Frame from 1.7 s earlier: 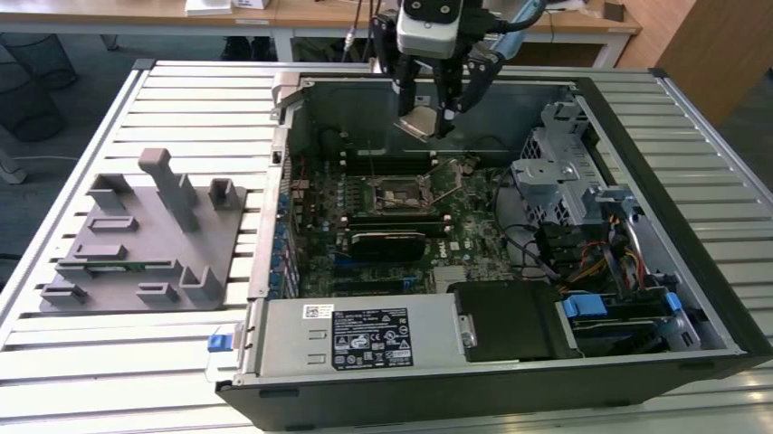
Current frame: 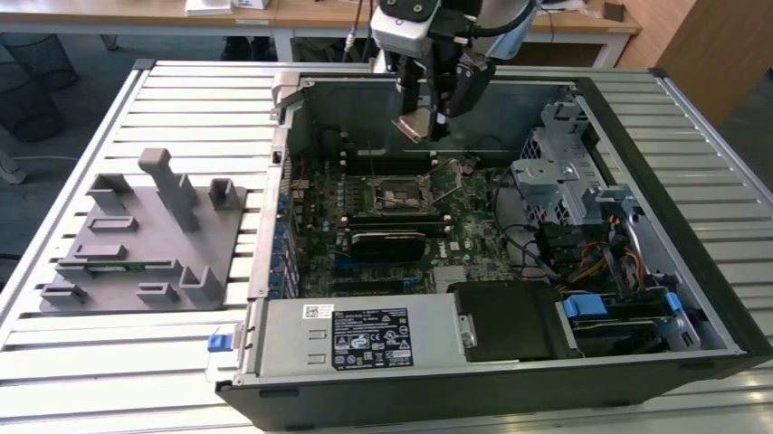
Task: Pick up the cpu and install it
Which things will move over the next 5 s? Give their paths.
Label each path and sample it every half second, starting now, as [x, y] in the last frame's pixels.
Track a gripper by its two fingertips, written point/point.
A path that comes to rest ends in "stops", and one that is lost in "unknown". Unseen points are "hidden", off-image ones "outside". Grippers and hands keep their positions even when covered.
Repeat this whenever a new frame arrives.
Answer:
square silver CPU: [417, 124] [416, 125] [415, 126] [414, 127] [413, 129] [412, 131] [411, 134] [411, 137] [411, 140] stops
gripper: [433, 145]/[409, 124] [431, 146]/[409, 125] [430, 147]/[410, 125] [429, 148]/[410, 125] [427, 149]/[411, 126] [424, 151]/[411, 128] [423, 156]/[411, 132] [422, 159]/[410, 135] [421, 161]/[410, 138] stops

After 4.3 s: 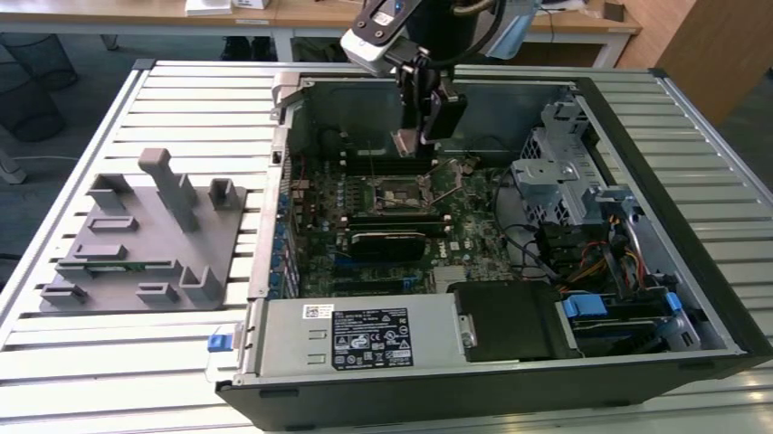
square silver CPU: [411, 141] [411, 143] [411, 146] [410, 148] [409, 150] [409, 152] [410, 154] stops
gripper: [421, 163]/[410, 139] [421, 165]/[409, 141] [420, 167]/[409, 144] [420, 170]/[409, 146] [419, 171]/[409, 147] [418, 174]/[409, 150] [417, 173]/[409, 149] [417, 174]/[408, 150] stops

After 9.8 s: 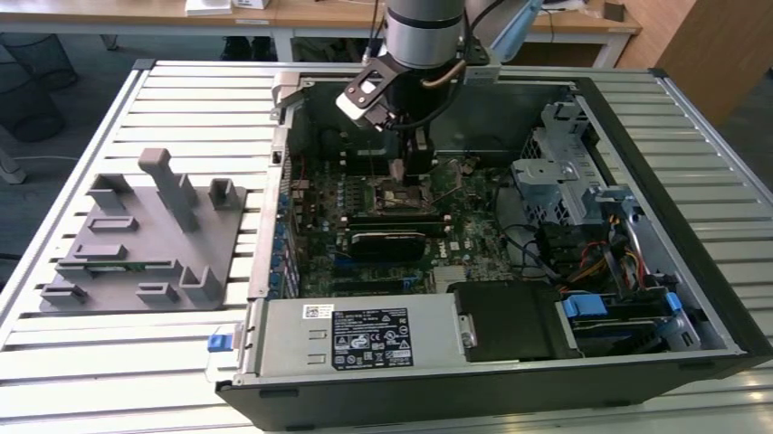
square silver CPU: [405, 169] [405, 169] [403, 169] [401, 170] [401, 171] [400, 172] [400, 173] [400, 176] [400, 179] stops
gripper: [408, 189]/[404, 167] [408, 189]/[404, 168] [408, 189]/[404, 168] [404, 190]/[400, 168] [403, 192]/[399, 170] [403, 193]/[399, 171] [403, 194]/[399, 172] [403, 196]/[399, 174] [402, 199]/[398, 177] stops

